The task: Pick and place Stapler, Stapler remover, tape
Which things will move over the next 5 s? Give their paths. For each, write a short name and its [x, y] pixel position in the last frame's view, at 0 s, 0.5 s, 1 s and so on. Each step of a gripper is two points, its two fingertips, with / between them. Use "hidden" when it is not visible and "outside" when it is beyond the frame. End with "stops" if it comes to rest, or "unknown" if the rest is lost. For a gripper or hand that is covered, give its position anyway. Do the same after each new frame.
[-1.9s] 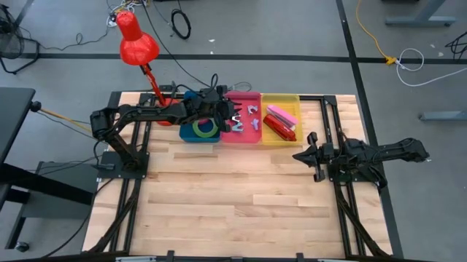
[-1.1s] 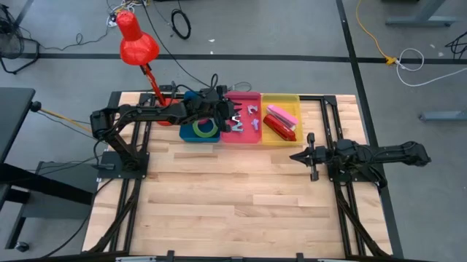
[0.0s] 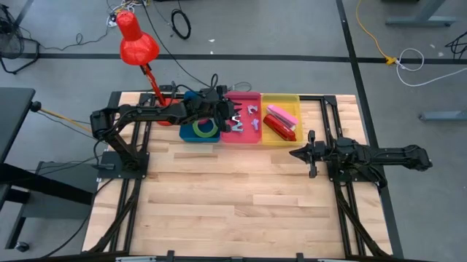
robot's left gripper: [241, 104]/[241, 108] [241, 104]/[241, 108] [241, 104]/[241, 108] [241, 104]/[241, 108] [241, 104]/[241, 108] [243, 104]/[244, 107] [242, 120]/[243, 124] [239, 147]/[239, 151] [214, 155]/[213, 159] [186, 150]/[185, 154] [172, 149]/[171, 153]

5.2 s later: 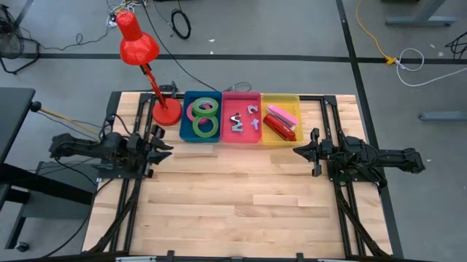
robot's left gripper: [171, 149]/[170, 153] [169, 149]/[167, 153] [169, 149]/[168, 154] [177, 151]/[176, 155] [182, 154]/[181, 157] stops

